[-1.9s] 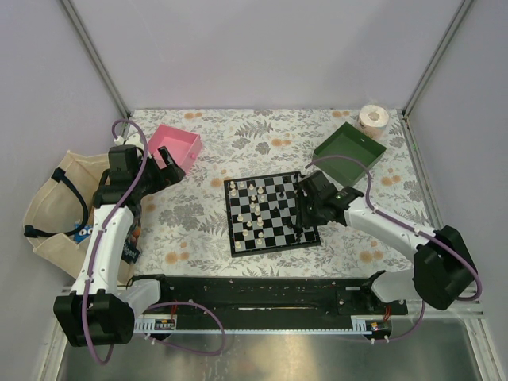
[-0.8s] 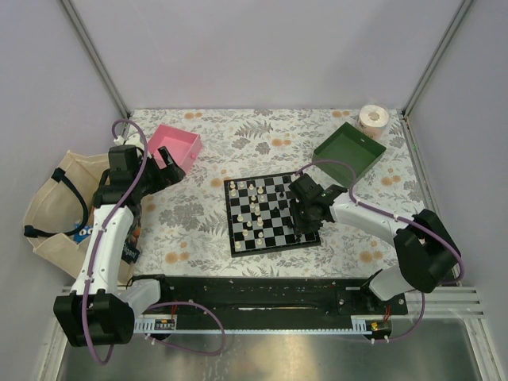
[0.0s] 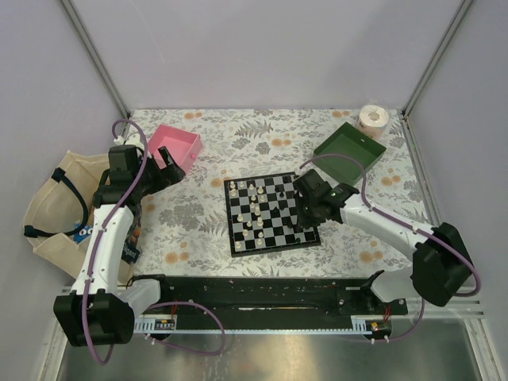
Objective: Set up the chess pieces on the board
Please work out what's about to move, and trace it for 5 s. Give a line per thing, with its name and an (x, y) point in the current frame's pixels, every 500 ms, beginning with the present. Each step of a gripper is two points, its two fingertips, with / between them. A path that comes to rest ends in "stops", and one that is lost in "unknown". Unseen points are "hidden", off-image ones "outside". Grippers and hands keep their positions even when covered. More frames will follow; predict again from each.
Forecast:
black chess piece: (300, 226) (310, 233) (310, 233) (310, 234) (310, 234) (310, 234) hidden hidden hidden hidden hidden
robot's right gripper: (298, 226)/(301, 225) (310, 234)/(313, 233) (310, 231)/(312, 231) (310, 233)/(313, 232) (306, 229)/(315, 229) (295, 236)/(303, 234) (295, 240)/(301, 239) (296, 239)/(300, 238) (298, 236)/(300, 236) stops

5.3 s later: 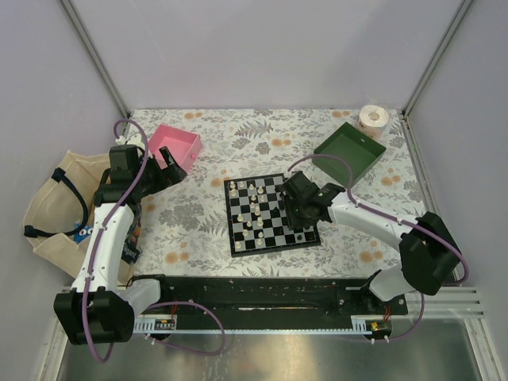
black chess piece: hidden (289, 220) (289, 220) (295, 212) (304, 206) (307, 212) (305, 216) stops
robot's right gripper: (290, 227)/(299, 225) (288, 222)/(297, 219) (289, 222)/(296, 220) (292, 217)/(294, 217) (304, 194)/(307, 194) (309, 210)/(311, 210) (306, 213)/(308, 213) (306, 214)/(308, 214) (306, 215)/(310, 215) (305, 210)/(315, 209) (283, 200)/(292, 199)

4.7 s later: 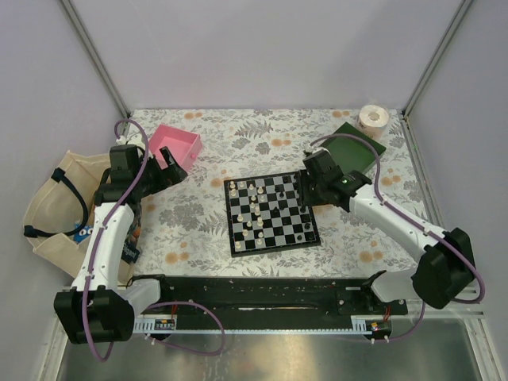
robot's right gripper: (300, 200)/(311, 199) (279, 197)/(288, 196) (272, 189)/(281, 188) (274, 188)/(282, 187) (275, 189)/(280, 188) (277, 188)/(279, 187) (281, 186)/(283, 186) (285, 185)/(287, 185) (287, 185)/(289, 184) stops

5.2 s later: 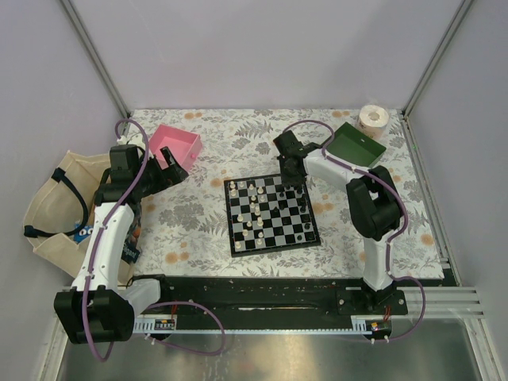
robot's right gripper: (287, 185)/(292, 185) (283, 176)/(290, 176) (276, 189)/(283, 189) (277, 193)/(284, 192) (279, 194)/(283, 193) (286, 195)/(287, 195) (291, 194)/(292, 194) (291, 195)/(292, 194) (291, 193)/(292, 193) (289, 192)/(293, 192) (288, 190)/(294, 190)

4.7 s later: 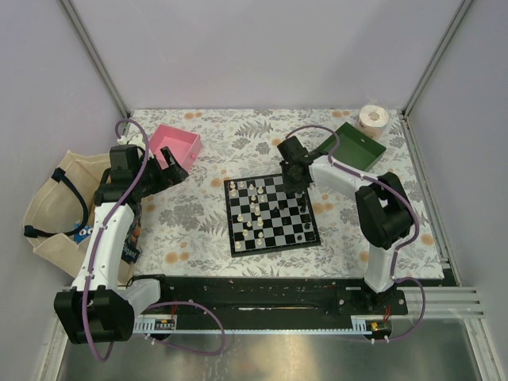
black pawn: (282, 206) (282, 206) (282, 206) (282, 206) (282, 206) (285, 203) (290, 200) stops
robot's right gripper: (288, 191)/(294, 191) (284, 194)/(291, 194) (279, 202)/(286, 201) (279, 204)/(285, 203) (280, 205)/(284, 204) (285, 203)/(286, 203) (291, 199)/(293, 199) (293, 200)/(294, 200) (293, 199)/(294, 199) (290, 200)/(296, 200) (288, 196)/(296, 196)

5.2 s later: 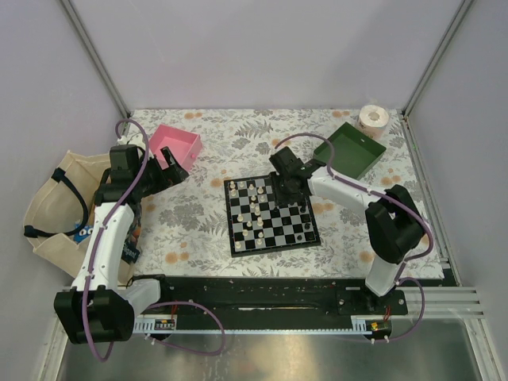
black pawn: (275, 210) (275, 210) (275, 210) (282, 210) (288, 211) (293, 211) (294, 209) (294, 210) hidden hidden hidden
robot's right gripper: (276, 204)/(285, 202) (272, 209)/(281, 207) (272, 207)/(277, 207) (275, 206)/(276, 206) (283, 204)/(284, 204) (295, 210)/(296, 210) (295, 208)/(296, 208) (292, 208)/(296, 208) (290, 205)/(297, 204) (281, 218)/(290, 216) (283, 221)/(289, 220)

